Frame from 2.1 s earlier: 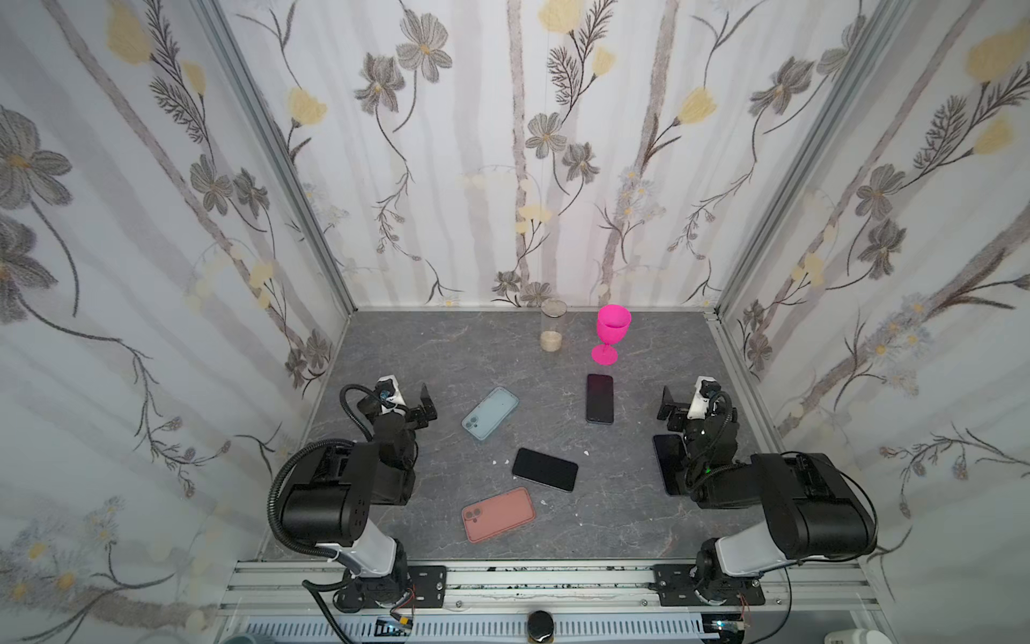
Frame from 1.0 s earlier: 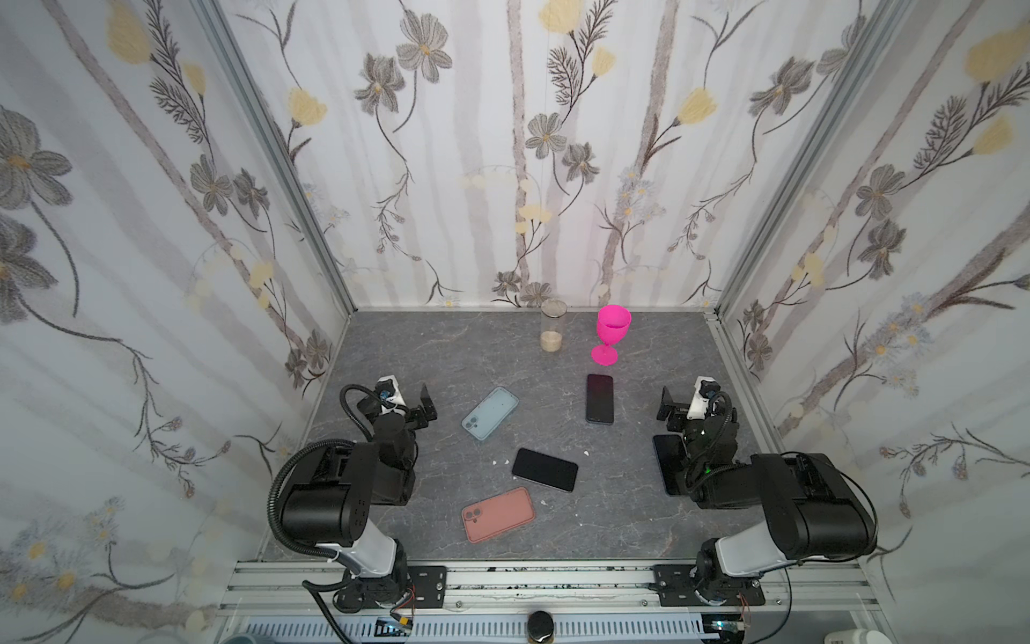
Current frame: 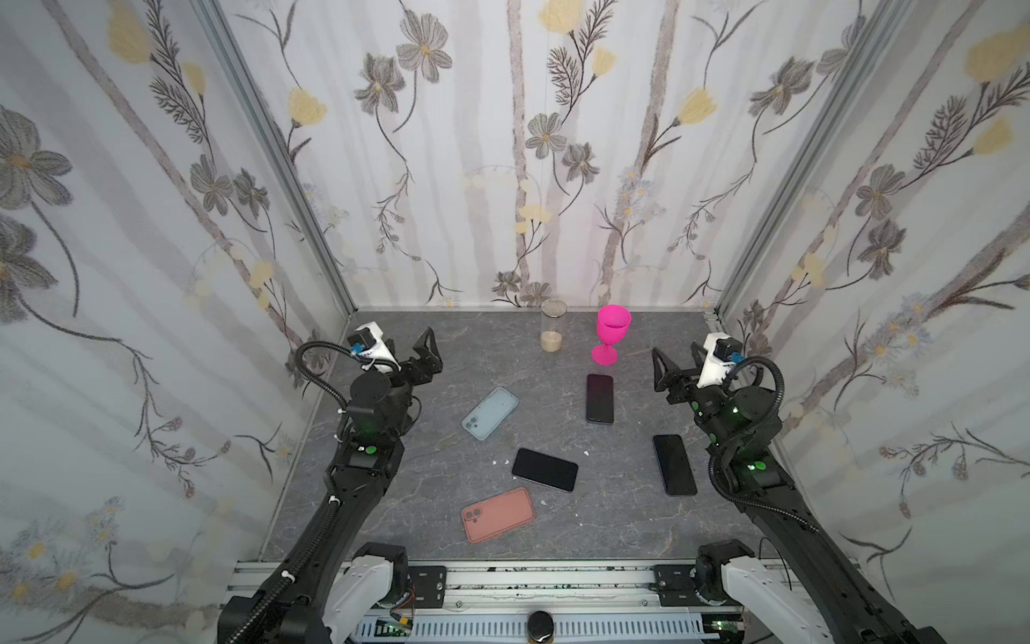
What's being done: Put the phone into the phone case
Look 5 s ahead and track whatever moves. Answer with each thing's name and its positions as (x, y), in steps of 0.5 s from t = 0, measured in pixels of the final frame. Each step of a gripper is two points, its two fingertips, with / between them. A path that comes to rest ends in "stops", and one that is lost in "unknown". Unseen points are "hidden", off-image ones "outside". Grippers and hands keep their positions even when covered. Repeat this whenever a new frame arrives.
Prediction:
left gripper: (430, 328)/(391, 335) (502, 382)/(480, 380) (494, 407)/(473, 409) (491, 412)/(472, 412) (491, 412)/(472, 412) (491, 412)/(472, 412) (491, 412)/(472, 412) (491, 412)/(472, 412) (492, 412)/(474, 412) (498, 414)/(480, 413) (506, 422)/(487, 417)
right gripper: (653, 349)/(694, 343) (563, 443)/(589, 422) (560, 494)/(568, 464) (550, 493)/(560, 460) (548, 490)/(558, 458) (547, 489)/(557, 457) (545, 486)/(555, 457) (544, 483)/(554, 457) (548, 480)/(556, 455) (557, 474)/(565, 450) (555, 466)/(564, 443)

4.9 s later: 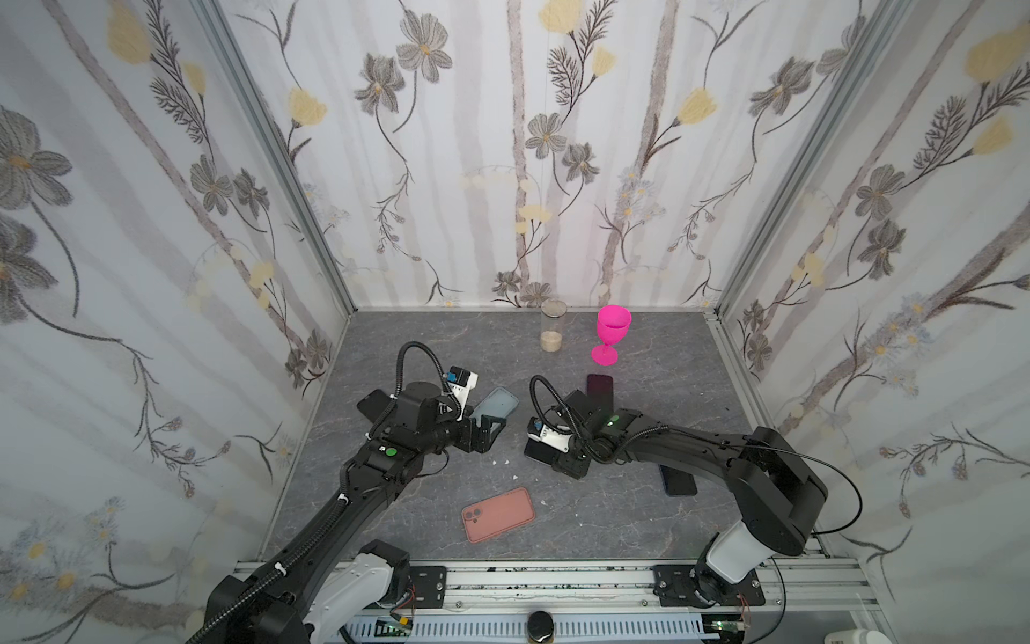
black phone: (557, 457) (552, 438) (542, 430) (533, 429) (530, 421) (509, 380) (510, 344) (516, 309) (515, 298) (515, 308) (520, 319)
left gripper: (505, 422)/(486, 417) (511, 424)/(492, 417) (510, 426)/(496, 418) (506, 425)/(499, 418) (505, 417)/(500, 412) (488, 383)/(483, 379) (484, 353)/(478, 348) (483, 324)/(477, 319) (480, 316)/(473, 312) (480, 322)/(473, 319) (481, 332)/(474, 329)
right gripper: (555, 469)/(565, 446) (552, 454)/(563, 429) (543, 450)/(554, 422) (534, 450)/(546, 421) (534, 442)/(547, 415) (534, 400)/(561, 375) (553, 366)/(576, 344) (576, 335)/(591, 316) (588, 312)/(599, 298) (576, 309)/(587, 293) (562, 322)/(578, 307)

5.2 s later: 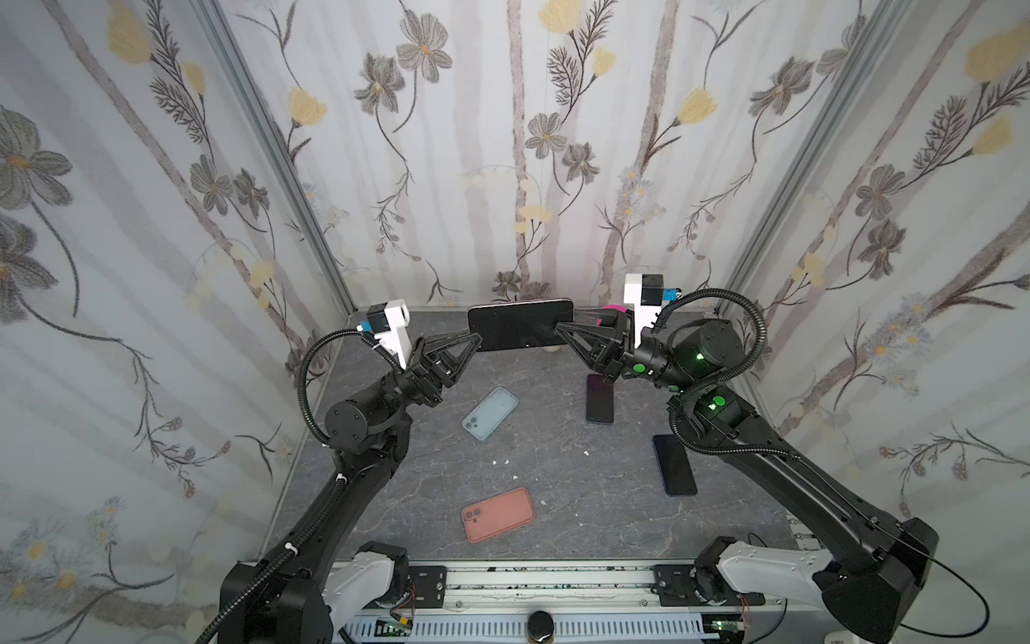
black phone: (521, 324) (523, 336) (528, 351) (530, 359) (527, 356) (528, 358) (539, 353) (555, 343) (578, 338) (598, 352) (601, 360)
left gripper: (481, 336)/(475, 333) (480, 346)/(475, 343) (484, 359)/(478, 354) (484, 366)/(478, 361) (482, 364)/(476, 359) (483, 364)/(477, 359) (464, 349)/(448, 336) (449, 339)/(430, 317) (476, 366)/(472, 344) (507, 396)/(499, 376) (514, 408)/(505, 388)
right gripper: (557, 327)/(575, 312) (557, 340)/(575, 325) (557, 353)/(575, 343) (558, 362)/(576, 351) (555, 360)/(574, 348) (555, 361)/(573, 350) (566, 358)/(583, 349) (580, 350)/(595, 343) (596, 346)/(608, 342) (611, 358)/(620, 355) (613, 366)/(622, 363)

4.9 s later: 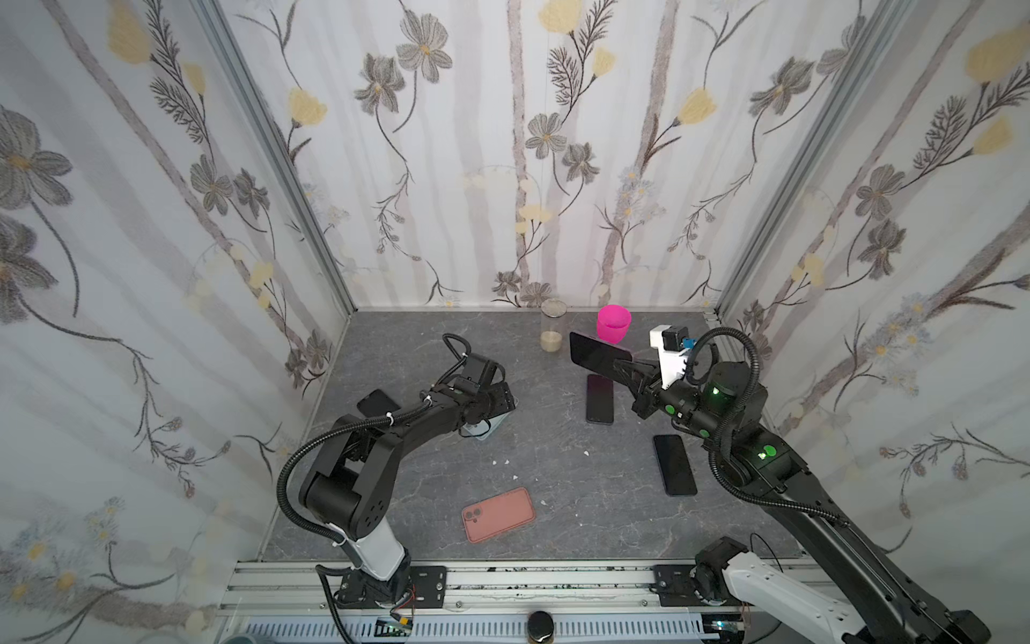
black phone: (602, 357) (599, 365) (599, 366) (599, 367) (599, 370) (601, 370) (604, 370) (607, 370) (612, 359) (578, 396) (577, 409)
light blue phone case: (489, 414) (489, 414) (489, 414) (491, 412) (494, 409) hidden hidden hidden (536, 420) stops
left gripper: (513, 406)/(504, 386) (518, 411)/(509, 392) (526, 392)/(511, 384) (522, 396)/(508, 388) (528, 398)/(513, 386) (546, 410)/(536, 396) (564, 424)/(558, 408) (583, 438)/(579, 420) (538, 391)/(534, 374) (509, 398)/(504, 382) (509, 411)/(507, 397)
right gripper: (613, 364)/(623, 361) (612, 372)/(621, 369) (611, 372)/(621, 369) (610, 372)/(620, 369) (610, 375)/(620, 372) (612, 375)/(622, 372) (615, 375)/(625, 372) (618, 375)/(628, 372) (624, 361)/(633, 365) (591, 396)/(595, 404) (587, 406)/(592, 414)

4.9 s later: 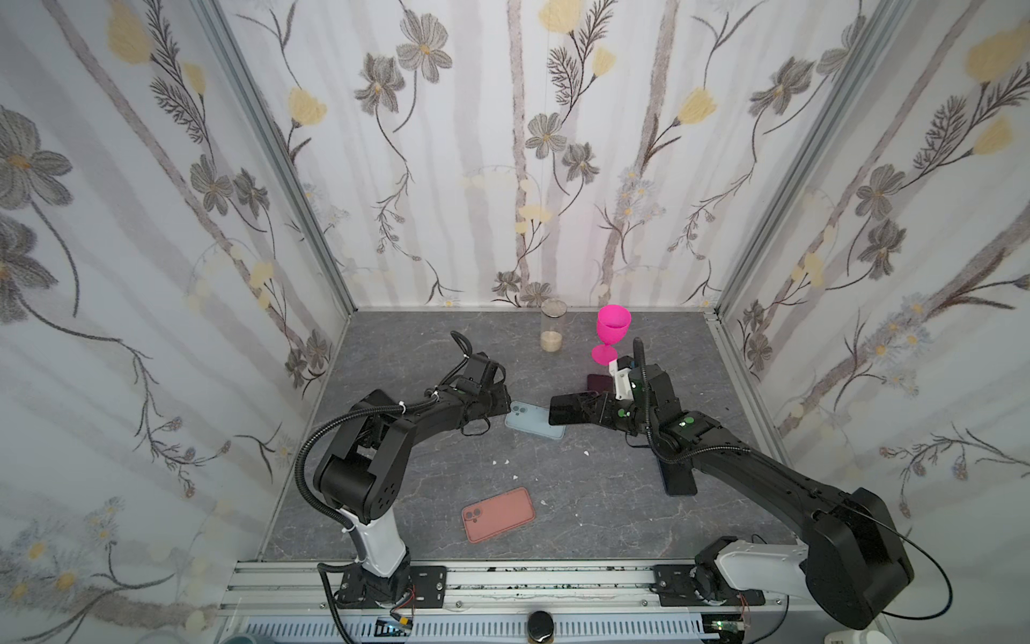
black phone: (578, 409) (575, 411) (573, 412) (568, 414) (550, 415) (539, 417) stops
left gripper: (509, 411)/(505, 396) (513, 417)/(515, 401) (509, 431)/(512, 411) (509, 441)/(510, 417) (499, 417)/(497, 402) (505, 421)/(500, 411) stops
right gripper: (587, 406)/(592, 414) (584, 406)/(589, 414) (583, 407)/(587, 415) (578, 409)/(583, 417) (562, 409)/(566, 417) (550, 409)/(555, 417) stops

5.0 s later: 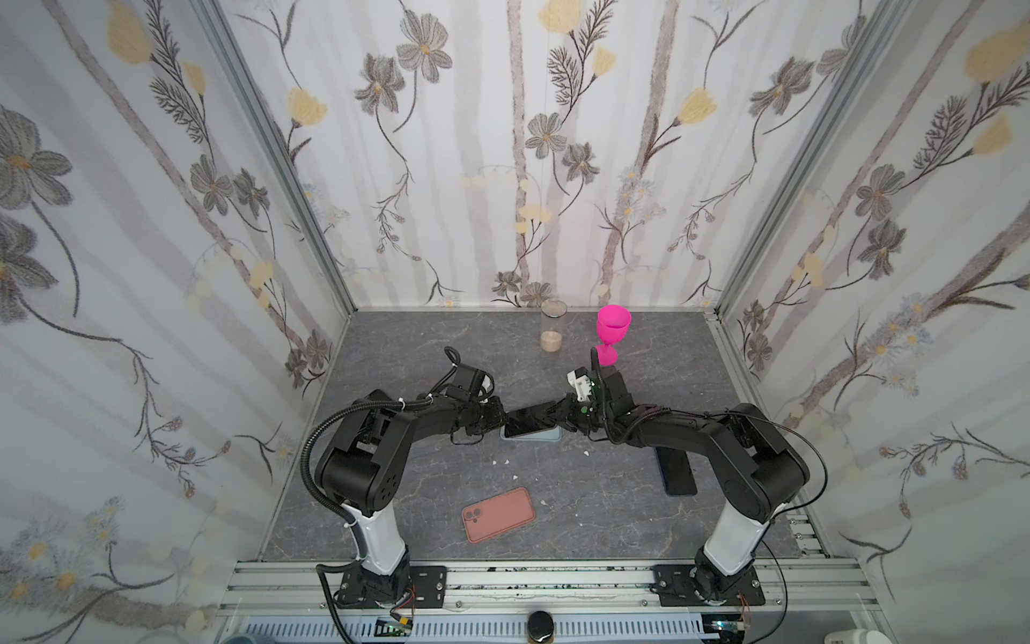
right gripper: (547, 412)/(552, 420) (552, 414)/(555, 422) (555, 414)/(558, 422) (555, 412)/(558, 421) (561, 412)/(564, 422) (565, 414)/(567, 424) stops

